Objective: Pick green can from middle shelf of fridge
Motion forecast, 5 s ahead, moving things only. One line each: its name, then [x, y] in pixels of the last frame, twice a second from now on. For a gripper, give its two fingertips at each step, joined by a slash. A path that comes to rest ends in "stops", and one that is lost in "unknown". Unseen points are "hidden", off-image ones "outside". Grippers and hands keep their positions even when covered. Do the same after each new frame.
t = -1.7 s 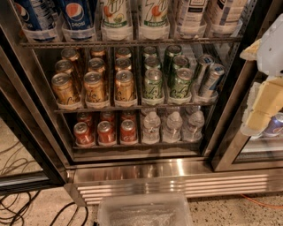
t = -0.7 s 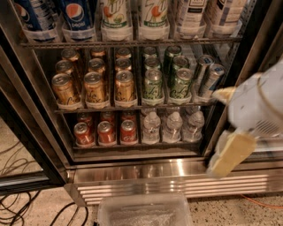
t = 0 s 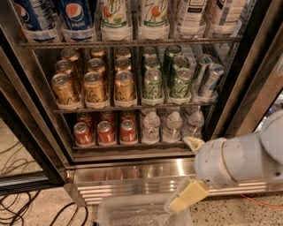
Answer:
robot gripper: [168, 210]/[184, 139] [152, 198]/[178, 133] [136, 185]/[172, 127] [129, 173]/[168, 118] [126, 162]/[168, 111] [126, 154]/[169, 106] [126, 155]/[171, 109] [121, 153]/[170, 109] [105, 144]/[159, 101] [94, 133]/[150, 98] [101, 131]/[155, 107]

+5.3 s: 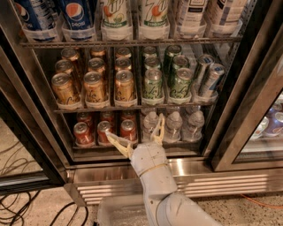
robot gripper: [107, 133]/[162, 114] [111, 127]/[165, 111] [118, 120]/[163, 107] [121, 115]/[162, 104] [130, 107]/[156, 102] [133, 104]/[157, 99] [130, 103]/[162, 94] [131, 100]/[164, 93] [134, 96]/[165, 90] [136, 92]/[165, 86] [136, 88]/[165, 83]

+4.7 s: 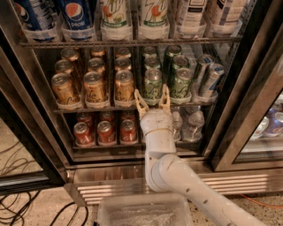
green can: [153, 85] [153, 85] [152, 85] [152, 84] [152, 84] [152, 84] [154, 85] [157, 84] [158, 81] [161, 84] [162, 91]
robot gripper: [136, 90]/[165, 85] [137, 86]/[165, 81] [137, 84]/[165, 80] [139, 83]/[164, 78] [140, 82]/[164, 77] [140, 83]/[165, 78] [141, 83]/[167, 78] [143, 82]/[170, 76] [144, 81]/[171, 71] [147, 86]/[175, 73] [149, 96]/[176, 81]

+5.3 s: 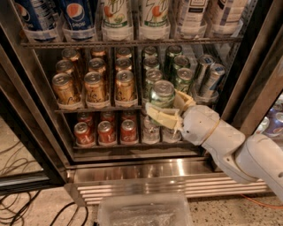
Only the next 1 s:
green can: [161, 101] [160, 120] [161, 143]
robot gripper: [147, 106]/[175, 90] [145, 131]/[171, 108] [146, 161]/[168, 127]

